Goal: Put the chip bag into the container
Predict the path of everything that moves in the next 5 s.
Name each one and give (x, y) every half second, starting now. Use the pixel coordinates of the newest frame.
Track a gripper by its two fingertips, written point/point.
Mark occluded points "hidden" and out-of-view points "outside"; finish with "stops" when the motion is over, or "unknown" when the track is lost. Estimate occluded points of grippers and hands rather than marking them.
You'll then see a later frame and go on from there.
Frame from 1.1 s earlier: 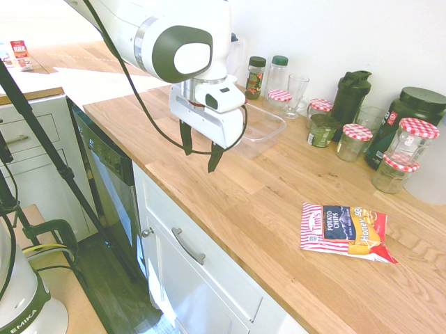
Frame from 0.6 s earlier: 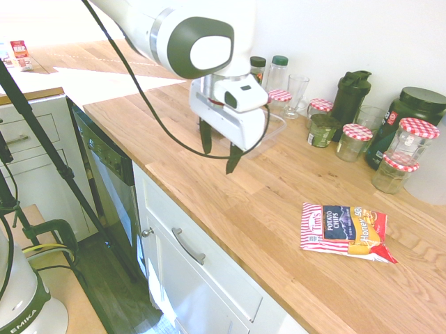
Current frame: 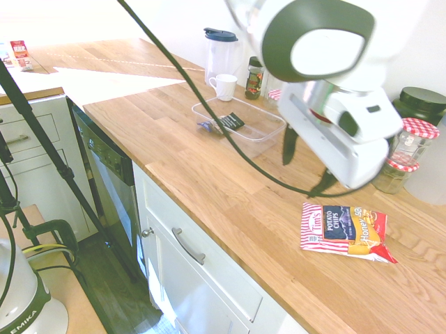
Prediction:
potato chip bag: (345, 231) (344, 229) (343, 228) (342, 226) (340, 223) (340, 220) (338, 200) (315, 132) (260, 76) (245, 99) (246, 116)
gripper: (320, 200)/(296, 168) (376, 254)/(353, 213) (383, 272)/(362, 231) (372, 261)/(354, 224) (364, 250)/(349, 215) (359, 241)/(349, 218) (362, 215)/(360, 210) (337, 127)/(337, 127) (261, 67)/(261, 67) (251, 92)/(251, 92) (252, 107)/(252, 107)

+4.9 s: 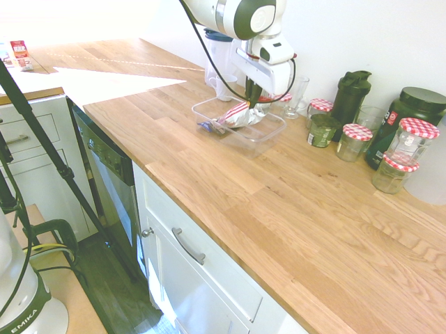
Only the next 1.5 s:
potato chip bag: (246, 114) (249, 124) stops
gripper: (251, 105)/(251, 105) (257, 119)/(257, 119) (260, 124)/(258, 122) (266, 118)/(256, 108)

